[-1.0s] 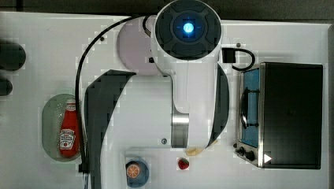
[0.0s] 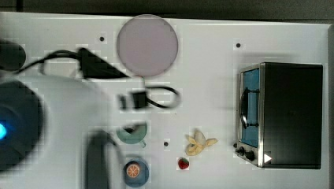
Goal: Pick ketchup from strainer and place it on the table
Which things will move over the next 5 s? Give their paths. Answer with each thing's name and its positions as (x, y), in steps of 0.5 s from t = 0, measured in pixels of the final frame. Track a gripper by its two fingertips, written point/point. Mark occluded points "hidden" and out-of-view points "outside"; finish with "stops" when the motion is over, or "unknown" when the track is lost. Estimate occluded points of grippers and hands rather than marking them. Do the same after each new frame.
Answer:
red ketchup bottle: hidden hidden (69, 129) (69, 129) (69, 129) (67, 130) (66, 130) (62, 118) (58, 105) (94, 89) (151, 83)
gripper: (133, 115)/(99, 93) (68, 126)/(37, 119) (54, 131)/(24, 130) (70, 128)/(45, 129) (79, 133)/(56, 133) (73, 131)/(56, 130) (67, 134)/(52, 132) (37, 141)/(19, 138) (42, 121)/(22, 119) (99, 95)/(80, 89) (160, 85)/(142, 80)

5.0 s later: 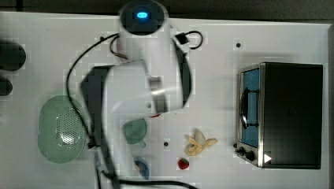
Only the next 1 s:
gripper: (163, 85)/(144, 80) (179, 94)/(162, 90) (181, 110)/(164, 106)

